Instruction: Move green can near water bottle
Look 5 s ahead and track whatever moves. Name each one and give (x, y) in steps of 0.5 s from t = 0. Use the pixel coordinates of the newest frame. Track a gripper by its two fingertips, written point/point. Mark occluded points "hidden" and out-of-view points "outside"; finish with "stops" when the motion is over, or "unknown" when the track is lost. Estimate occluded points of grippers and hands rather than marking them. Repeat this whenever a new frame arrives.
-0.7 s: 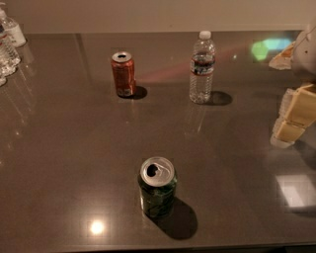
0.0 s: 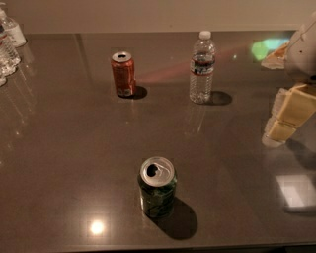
green can: (157, 188) (157, 188) (157, 188) (157, 188) (157, 188) (157, 188) (157, 188) (157, 186) (154, 181) (168, 166) (189, 139)
robot gripper: (262, 64)/(268, 144) (239, 74)/(247, 157) (217, 84)/(226, 170) (195, 102)/(210, 197) (178, 115)/(194, 211) (165, 125)/(182, 219) (157, 129)/(176, 224) (150, 137)/(168, 220) (144, 154)/(152, 197) (161, 139)/(164, 179) (186, 113)/(183, 147)

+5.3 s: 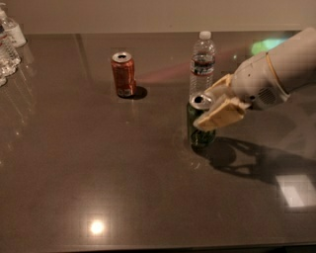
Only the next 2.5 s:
green can: (201, 120) (210, 102) (216, 95) (220, 93) (222, 92) (224, 91)
robot gripper: (201, 95)/(195, 125) (212, 80)/(203, 105) (220, 73)/(210, 95) (226, 70)/(213, 94) (231, 66)/(214, 99) (235, 63)/(215, 104)

